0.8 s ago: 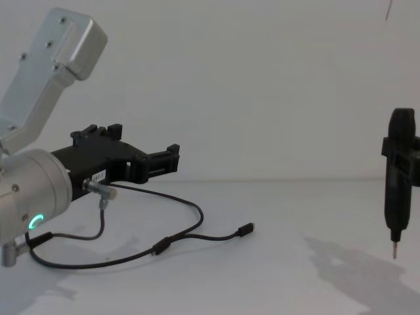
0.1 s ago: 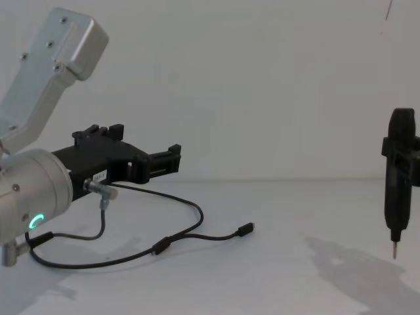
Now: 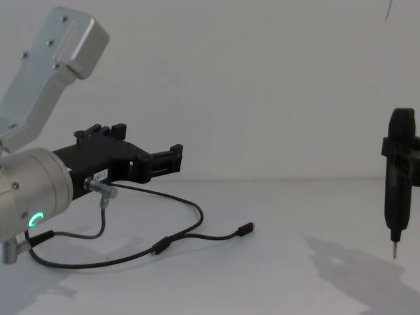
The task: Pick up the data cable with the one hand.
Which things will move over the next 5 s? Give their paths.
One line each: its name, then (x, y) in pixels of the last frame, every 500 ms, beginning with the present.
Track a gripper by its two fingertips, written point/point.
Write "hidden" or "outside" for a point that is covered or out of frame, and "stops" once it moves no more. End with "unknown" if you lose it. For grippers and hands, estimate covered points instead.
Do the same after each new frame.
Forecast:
black data cable: (134, 223) (134, 223) (134, 223) (134, 223) (134, 223) (134, 223) (134, 223) (134, 223) (136, 225) (138, 215) (144, 205)
robot's left gripper: (127, 125)/(181, 147) (146, 122)/(195, 144) (164, 141)/(206, 162) (175, 175)/(211, 194) (176, 182)/(210, 201) (178, 202)/(211, 222) (174, 217)/(206, 239) (183, 223)/(203, 238) (197, 239)/(203, 244) (199, 211)/(201, 212) (206, 183)/(208, 184)

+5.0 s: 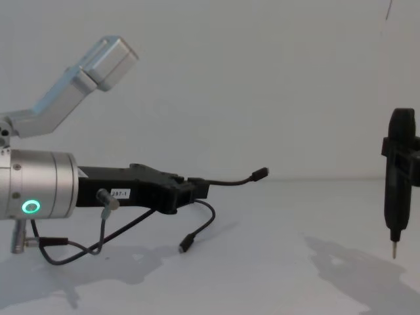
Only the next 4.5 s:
black data cable: (144, 205) (148, 201) stops
black test pen: (398, 179) (394, 165) (355, 100) (326, 69) (322, 71) (315, 85) (309, 91) (302, 94) (297, 93) (296, 91)
robot's left gripper: (206, 183)/(208, 184) (211, 174)/(214, 176) (213, 172)/(216, 173) stops
robot's right gripper: (388, 148)/(406, 145) (385, 134)/(402, 132) (352, 69)/(369, 70) (326, 38)/(342, 41) (323, 43)/(339, 46) (314, 56)/(330, 59) (311, 65)/(326, 67) (300, 67)/(316, 69) (295, 64)/(311, 66) (295, 62)/(310, 63)

